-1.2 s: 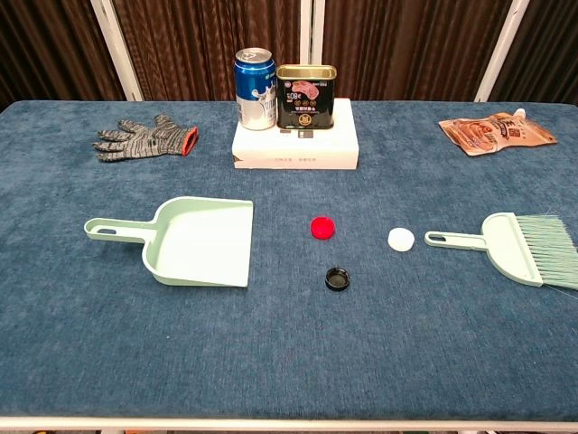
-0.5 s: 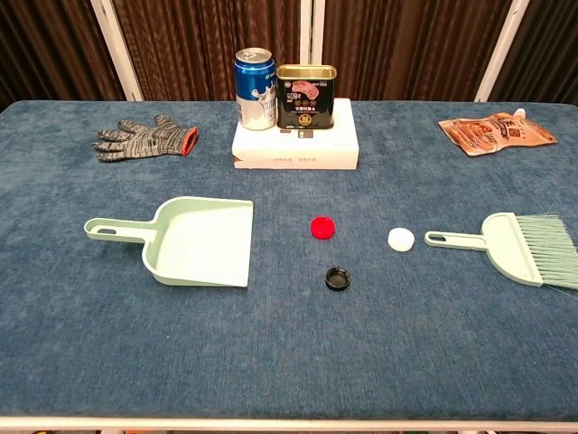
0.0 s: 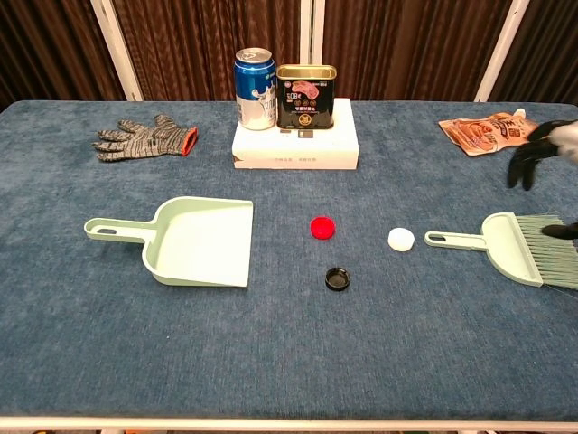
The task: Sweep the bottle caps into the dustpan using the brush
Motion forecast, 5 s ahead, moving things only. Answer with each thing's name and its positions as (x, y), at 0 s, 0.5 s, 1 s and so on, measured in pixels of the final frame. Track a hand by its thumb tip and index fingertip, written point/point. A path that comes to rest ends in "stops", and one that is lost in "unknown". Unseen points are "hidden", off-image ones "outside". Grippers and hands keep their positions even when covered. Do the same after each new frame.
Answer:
pale green hand brush: (513, 248) (513, 248) (513, 248) (512, 248) (515, 223) (535, 157) (556, 154) (557, 173) (545, 188) (501, 205) (417, 220)
pale green dustpan: (183, 241) (183, 241) (183, 241) (183, 241) (183, 241) (183, 241) (183, 241) (183, 241) (184, 242) (188, 241) (201, 240)
left robot hand: outside outside outside outside outside (0, 194)/(24, 161) (71, 225)/(92, 188) (107, 245)/(122, 216) (114, 244)/(127, 220) (120, 237)/(132, 217) (133, 231)/(145, 212)
right robot hand: (544, 231)/(526, 187) (482, 249)/(456, 216) (466, 256)/(444, 228) (460, 254)/(441, 231) (463, 218)/(445, 196) (487, 144)/(470, 118) (509, 140)/(494, 114) (511, 160)/(496, 135) (501, 174)/(487, 150) (459, 190)/(444, 166) (376, 206)/(359, 183)

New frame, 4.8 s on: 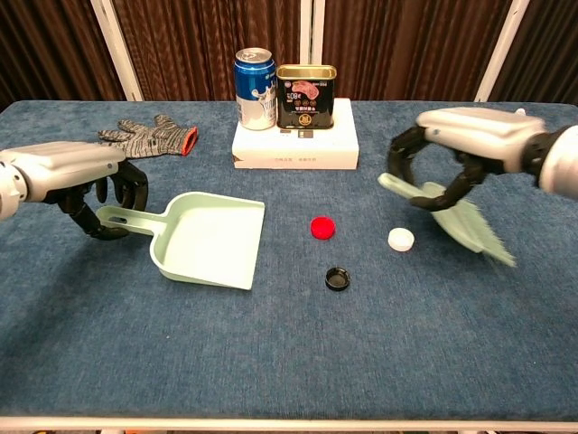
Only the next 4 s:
pale green hand brush: (453, 217) (376, 224) (328, 229) (295, 228) (296, 208) (312, 229) (270, 208) (311, 187) (423, 212)
pale green dustpan: (193, 239) (209, 241) (232, 245) (253, 248) (266, 248) stops
red bottle cap: (322, 227) (322, 227) hidden hidden (303, 237) (304, 235) hidden (271, 227) (271, 227)
white bottle cap: (401, 240) hidden hidden hidden (308, 261) (306, 259) (280, 258) (272, 254) (272, 254)
black bottle cap: (337, 278) (337, 278) (337, 278) (325, 282) (324, 283) (320, 281) (288, 277) (275, 275) (275, 275)
left robot hand: (126, 232)/(138, 212) (142, 230)/(154, 212) (166, 231)/(178, 213) (186, 233)/(198, 215) (199, 232)/(211, 213) (201, 231)/(213, 212) (204, 231)/(216, 213) (192, 219)/(207, 201) (128, 172)/(137, 148)
right robot hand: (412, 202)/(396, 178) (335, 212)/(318, 189) (286, 217)/(269, 193) (256, 209)/(242, 182) (260, 183)/(249, 154) (278, 203)/(265, 175) (239, 179)/(229, 150) (283, 160)/(274, 129) (384, 204)/(367, 180)

